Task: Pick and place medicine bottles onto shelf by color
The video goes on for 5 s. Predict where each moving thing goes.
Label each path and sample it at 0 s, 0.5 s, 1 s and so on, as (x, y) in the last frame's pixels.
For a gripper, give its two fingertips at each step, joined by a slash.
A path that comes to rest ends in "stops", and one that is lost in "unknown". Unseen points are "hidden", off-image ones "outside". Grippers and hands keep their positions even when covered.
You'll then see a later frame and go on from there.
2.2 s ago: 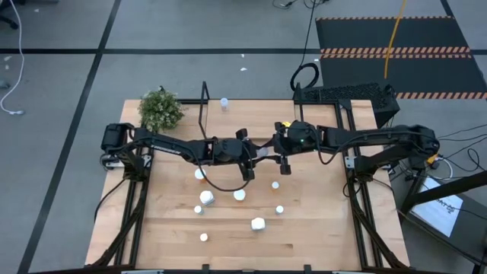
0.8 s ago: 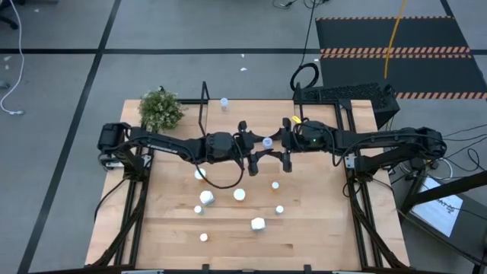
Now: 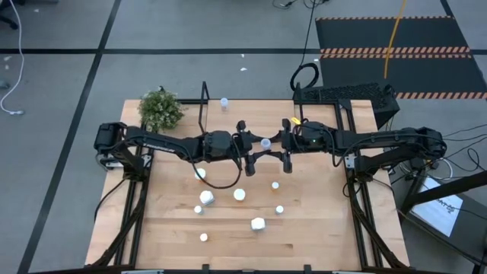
small purple bottle: (266, 144) (266, 143) (266, 143) (266, 143) (266, 143) (266, 143) (266, 143) hidden hidden hidden (232, 115)
robot's left gripper: (268, 140)/(271, 151) (263, 133)/(267, 149) (264, 130)/(267, 147) (265, 133)/(267, 149) (269, 135)/(271, 151) (269, 137)/(270, 146) (267, 138)/(268, 148) (256, 134)/(257, 143) (245, 128)/(245, 135) (238, 115)/(238, 122) (237, 113)/(236, 120)
robot's right gripper: (263, 151)/(263, 142) (263, 151)/(264, 142) (263, 150)/(263, 141) (263, 150)/(263, 141) (263, 150)/(263, 141) (263, 150)/(263, 141) (263, 151)/(263, 140) (271, 153)/(271, 140) (276, 154)/(276, 141) stops

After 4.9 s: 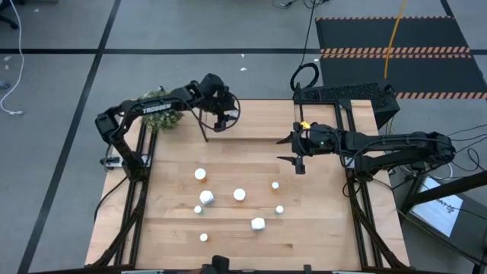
robot's left gripper: (237, 112)/(237, 120) (236, 115)/(235, 122) (234, 116)/(233, 123) (230, 115)/(230, 122) (230, 114)/(230, 122) (229, 115)/(229, 122) (229, 109)/(230, 119) (226, 94)/(230, 105) (213, 110)/(217, 122) (206, 115)/(210, 126) (206, 116)/(210, 127)
robot's right gripper: (277, 156)/(276, 144) (276, 156)/(276, 143) (276, 155)/(275, 142) (275, 155)/(275, 142) (275, 155)/(275, 142) (275, 155)/(275, 142) (275, 155)/(275, 142) (272, 144)/(274, 132) (241, 134)/(243, 125) (227, 124)/(229, 119) (233, 122)/(235, 118)

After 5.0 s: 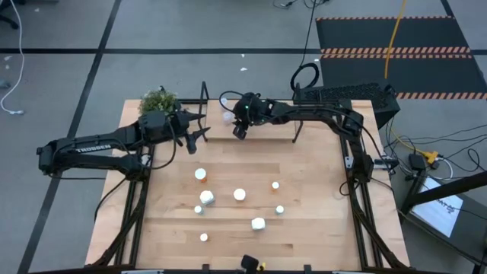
robot's right gripper: (233, 122)/(235, 118) (230, 121)/(232, 117) (229, 120)/(232, 115) (230, 117)/(232, 113) (228, 122)/(231, 118) (228, 118)/(231, 113) (226, 119)/(229, 115) (221, 112)/(227, 104) (221, 114)/(226, 107) (221, 117)/(227, 109) (219, 117)/(223, 112)

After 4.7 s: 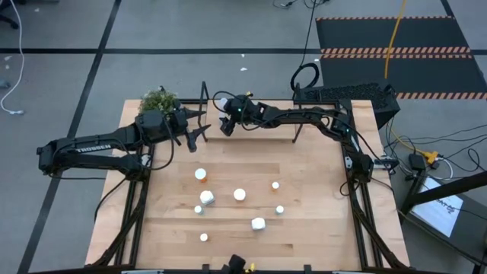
robot's right gripper: (220, 117)/(225, 110) (219, 117)/(222, 113) (221, 120)/(223, 115) (221, 121)/(222, 115) (221, 122)/(221, 115) (223, 121)/(223, 115) (223, 122)/(223, 114) (224, 121)/(225, 113) (225, 121)/(226, 112) (228, 119)/(229, 111) (230, 118)/(232, 110)

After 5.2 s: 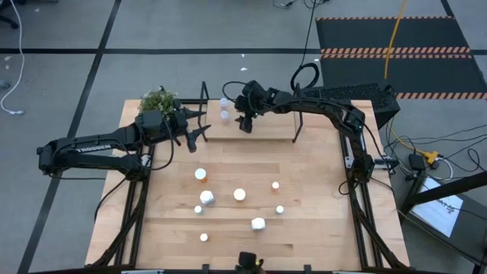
robot's left gripper: (207, 113)/(211, 125) (210, 121)/(214, 134) (224, 142)/(226, 155) (231, 165)/(233, 178) (219, 195)/(221, 208) (203, 205)/(206, 217) (202, 199)/(206, 211) (201, 187)/(207, 198) (201, 173)/(208, 182) (196, 166)/(208, 177) (195, 166)/(206, 178)
robot's right gripper: (235, 121)/(237, 113) (253, 143)/(254, 133) (281, 164)/(281, 153) (290, 168)/(290, 157) stops

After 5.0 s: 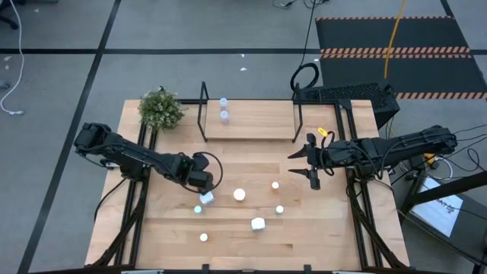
orange bottle with white cap: (201, 175) (201, 175) hidden hidden (229, 148) (229, 125) (231, 102) (240, 92) hidden hidden hidden
robot's left gripper: (195, 166)/(206, 178) (196, 169)/(204, 178) (199, 169)/(206, 178) (201, 169)/(207, 178) (218, 156)/(222, 166) (228, 112)/(232, 122) (224, 93)/(229, 103) (236, 85)/(241, 94) (239, 86)/(243, 95) (239, 93)/(243, 101) (238, 94)/(242, 101)
robot's right gripper: (289, 170)/(288, 158) (289, 170)/(288, 158) (289, 170)/(288, 158) (289, 170)/(288, 158) (289, 170)/(288, 158) (288, 161)/(289, 149) (285, 150)/(287, 138) stops

